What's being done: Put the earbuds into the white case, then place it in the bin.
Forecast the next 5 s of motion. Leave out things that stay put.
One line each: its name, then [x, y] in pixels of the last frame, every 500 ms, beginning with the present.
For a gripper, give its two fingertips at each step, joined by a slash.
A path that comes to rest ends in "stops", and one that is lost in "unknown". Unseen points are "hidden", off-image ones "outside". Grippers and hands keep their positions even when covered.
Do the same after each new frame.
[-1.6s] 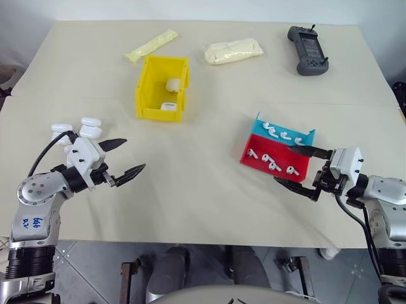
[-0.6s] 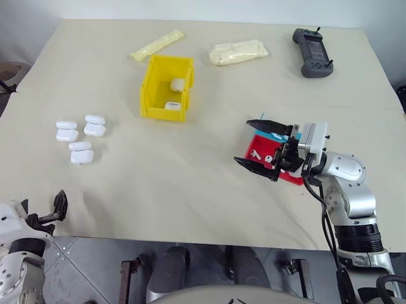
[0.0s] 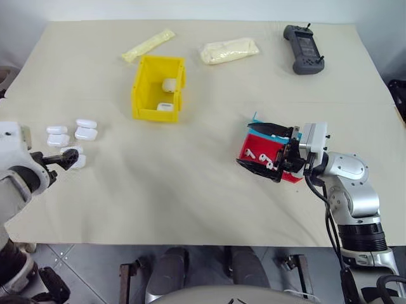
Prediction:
white earbud case: [73, 157] [74, 157] [75, 156] [75, 156] [137, 145] [198, 134] [237, 135] [234, 142] [231, 146] [236, 158] [237, 159]
white earbud: [289, 170] [289, 170] [289, 170] [289, 170] [292, 171] [294, 171] [296, 172] stops
left gripper: [41, 153]/[76, 151] [48, 155]/[81, 155] [56, 157]/[85, 159] [62, 158]/[89, 162] [128, 144]/[149, 156] [193, 129]/[208, 151] [234, 128]/[245, 156] [231, 135]/[242, 162] [228, 139]/[239, 167] [233, 150]/[242, 180] [235, 150]/[244, 181]
right gripper: [247, 125]/[236, 160] [247, 126]/[235, 160] [246, 127]/[233, 161] [246, 127]/[232, 161] [277, 134]/[260, 166] [308, 141]/[288, 170] [337, 142]/[314, 169] [315, 116]/[301, 144] [303, 142]/[297, 170] [304, 163]/[297, 188] [296, 163]/[293, 177]

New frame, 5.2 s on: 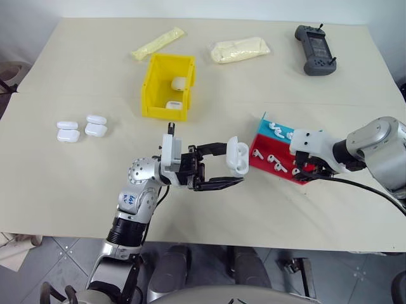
white earbud case: [237, 156] [236, 156] [236, 152] [231, 152] [228, 153] [225, 154] [220, 154] [215, 153] [209, 153] [213, 153] [217, 154]
white earbud: [298, 172] [298, 171] [297, 168] [275, 148] [253, 142] [234, 140] [226, 141] [220, 144] [214, 146] [217, 147] [221, 147]
left gripper: [235, 148]/[244, 179] [234, 148]/[243, 178] [233, 145]/[243, 175] [229, 145]/[238, 174] [225, 147]/[234, 175] [223, 148]/[230, 176] [218, 148]/[227, 176] [213, 147]/[223, 174] [207, 146]/[219, 172] [211, 146]/[223, 173] [214, 147]/[227, 174]
right gripper: [295, 164]/[293, 177] [297, 167]/[296, 175] [298, 165]/[295, 171] [273, 144]/[271, 153] [252, 137]/[248, 147] [233, 134]/[227, 145] [255, 139]/[245, 153] [298, 148]/[282, 169] [341, 156]/[319, 184] [333, 146]/[316, 170] [317, 134]/[308, 156]

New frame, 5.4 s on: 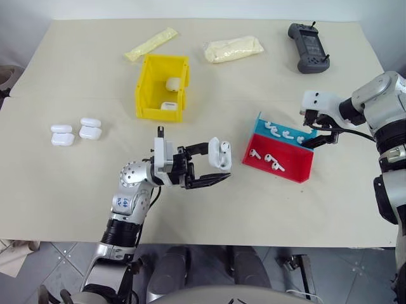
white earbud case: [220, 155] [219, 156] [221, 154] [226, 151] [232, 148] [232, 147] [232, 148] [232, 150] [233, 153] [219, 151] [214, 160]
white earbud: [225, 147] [223, 148] [226, 147] [230, 144] [236, 141] [236, 141] [236, 141] [237, 143] [237, 146] [223, 145] hidden
white earbud: [301, 141] [303, 138] [307, 128] [288, 123] [252, 125] [242, 142] [237, 151] [237, 152] [238, 153] [223, 155] hidden
left gripper: [218, 148]/[231, 174] [217, 149]/[230, 176] [219, 147]/[232, 174] [224, 144]/[236, 171] [230, 142]/[239, 168] [231, 142]/[239, 166] [231, 142]/[239, 166] [231, 145]/[240, 169] [232, 147]/[240, 171] [218, 145]/[224, 168] [214, 152]/[216, 174]
right gripper: [304, 125]/[301, 145] [303, 133]/[300, 143] [306, 125]/[304, 132] [288, 118]/[285, 127] [255, 118]/[248, 127] [244, 137]/[237, 146] [239, 146]/[233, 155] [239, 147]/[233, 156] [239, 148]/[233, 158] [254, 149]/[250, 160] [242, 154]/[240, 160]

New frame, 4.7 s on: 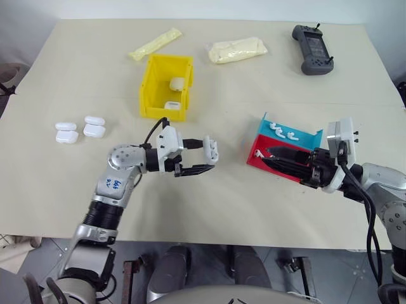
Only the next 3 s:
white earbud case: [211, 151] [216, 166] [221, 164] [199, 135] [178, 106] [162, 67] [162, 87]
left gripper: [210, 144]/[214, 167] [216, 157]/[216, 179] [220, 155]/[221, 179] [195, 129]/[204, 149] [170, 104]/[188, 119] [153, 67]/[173, 77] [163, 80]/[183, 98]
right gripper: [266, 149]/[261, 160] [226, 157]/[225, 160] [214, 161]/[213, 165] [243, 149]/[237, 159] [272, 136]/[261, 153] [284, 118]/[264, 145] [284, 114]/[260, 143]

